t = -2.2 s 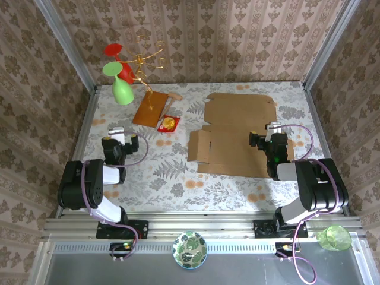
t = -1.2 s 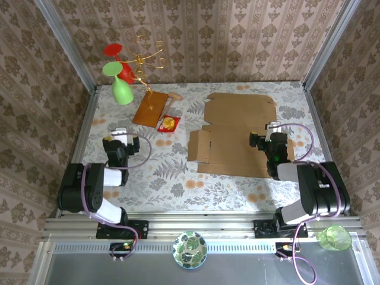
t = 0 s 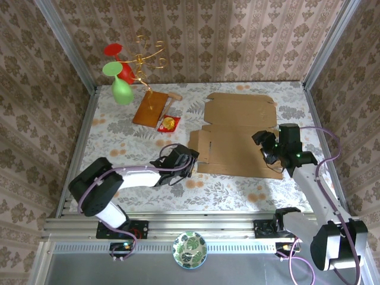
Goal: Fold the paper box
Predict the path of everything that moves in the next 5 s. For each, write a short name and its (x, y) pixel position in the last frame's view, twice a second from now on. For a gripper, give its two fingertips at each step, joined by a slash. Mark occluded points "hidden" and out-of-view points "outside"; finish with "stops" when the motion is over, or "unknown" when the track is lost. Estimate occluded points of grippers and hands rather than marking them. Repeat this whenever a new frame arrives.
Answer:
brown cardboard box: (240, 137) (241, 133) (243, 130) (245, 126) (244, 125) (239, 122) (243, 115) (262, 96) (253, 106) (238, 123) (241, 127)
robot's left gripper: (193, 165)/(197, 155) (195, 160)/(197, 153) (197, 155)/(197, 155) (202, 139)/(202, 139) (202, 138)/(202, 138) (202, 139)/(202, 138) (197, 140)/(197, 134) (161, 132)/(164, 124) (152, 129)/(156, 122) (161, 122)/(166, 115) (181, 118)/(184, 114)
robot's right gripper: (254, 138)/(260, 149) (251, 142)/(256, 154) (252, 150)/(256, 162) (244, 160)/(246, 175) (244, 153)/(245, 163) (245, 150)/(245, 153) (249, 139)/(249, 139) (268, 84)/(268, 85) (251, 65)/(251, 65) (236, 94)/(236, 95) (242, 97)/(242, 98)

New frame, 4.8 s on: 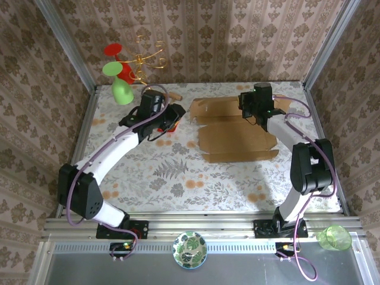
brown cardboard box: (238, 128) (243, 129) (244, 133) (243, 136) (243, 139) (242, 142) (242, 145) (244, 146) (245, 146) stops
robot's left gripper: (179, 118)/(184, 112) (177, 135)/(177, 134) (190, 133)/(191, 132) (200, 126)/(201, 124) (200, 130)/(201, 127) (198, 140)/(202, 138) (184, 146)/(190, 142) (174, 139)/(179, 135) (184, 130)/(187, 130) (196, 133)/(200, 135) (200, 134)/(204, 136)
robot's right gripper: (239, 99)/(239, 99) (250, 93)/(250, 93) (252, 99)/(252, 100) (250, 98)/(250, 99) (248, 101)/(248, 102) (243, 105)/(243, 105) (241, 109)/(241, 110) (238, 109)/(238, 110) stops

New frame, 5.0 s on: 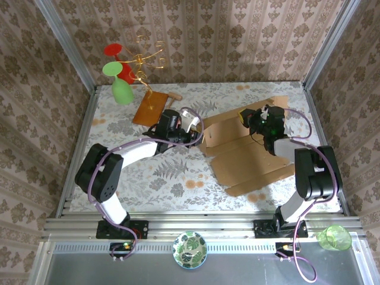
brown cardboard box: (247, 146) (249, 146) (248, 140) (246, 139) (246, 138) (246, 138) (245, 139) (238, 135) stops
robot's left gripper: (200, 134)/(204, 137) (203, 139)/(207, 142) (196, 133)/(201, 137) (198, 109)/(206, 115) (198, 118)/(205, 124) (200, 117)/(207, 125) (205, 116)/(213, 126) (181, 101)/(193, 109) (169, 123)/(176, 126) (183, 134)/(188, 138) (195, 137)/(197, 142)
robot's right gripper: (239, 112)/(239, 112) (240, 112)/(240, 113) (239, 106)/(239, 107) (238, 107)/(238, 107) (238, 107)/(238, 107) (238, 106)/(238, 107) (238, 107)/(238, 108) (235, 104)/(235, 104) (233, 106)/(233, 106) (233, 108)/(233, 109) (234, 109)/(234, 109)

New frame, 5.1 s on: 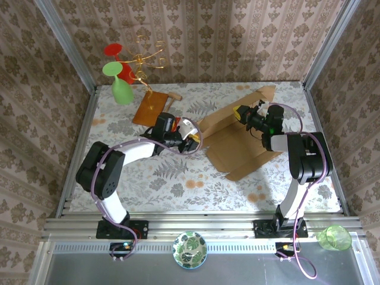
robot's left gripper: (198, 138)/(200, 142) (203, 136)/(206, 140) (199, 137)/(204, 141) (220, 141)/(226, 144) (195, 139)/(203, 139) (198, 142)/(204, 140) (203, 138)/(208, 135) (214, 135)/(219, 132) (199, 139)/(204, 134) (210, 146)/(215, 141) (210, 146)/(216, 142)

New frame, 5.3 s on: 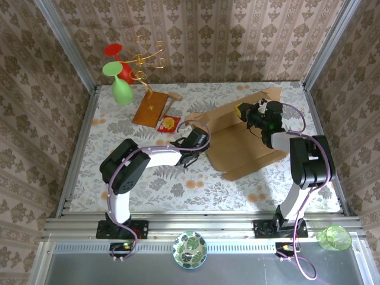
brown cardboard box: (240, 134) (241, 134) (242, 134) (243, 134) (243, 134) (243, 134) (244, 134) (247, 136) (249, 138) stops
robot's left gripper: (197, 145)/(204, 141) (198, 139)/(205, 135) (206, 137)/(211, 134) (214, 138)/(219, 135) (211, 137)/(219, 133) (181, 119)/(187, 118) (184, 124)/(188, 125) (198, 128)/(201, 130) (205, 130)/(208, 134) (211, 130)/(216, 135) (211, 129)/(218, 135)

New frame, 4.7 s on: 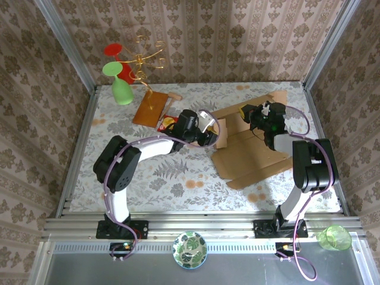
brown cardboard box: (249, 140) (250, 140) (249, 141) (248, 141) (239, 143) (224, 144) (222, 146) (222, 146) (221, 145) stops
robot's left gripper: (211, 130)/(217, 135) (210, 129)/(217, 134) (210, 126)/(218, 130) (211, 122)/(212, 122) (203, 123)/(204, 123) (186, 125)/(187, 126) stops
robot's right gripper: (239, 108)/(239, 108) (241, 108)/(241, 109) (242, 110)/(242, 111) (243, 110)/(243, 111) (246, 111)/(246, 119) (264, 99)/(266, 109) (252, 105)/(255, 115) (247, 104)/(249, 112) (259, 124)/(262, 132) (252, 130)/(256, 137) (245, 126)/(248, 131)

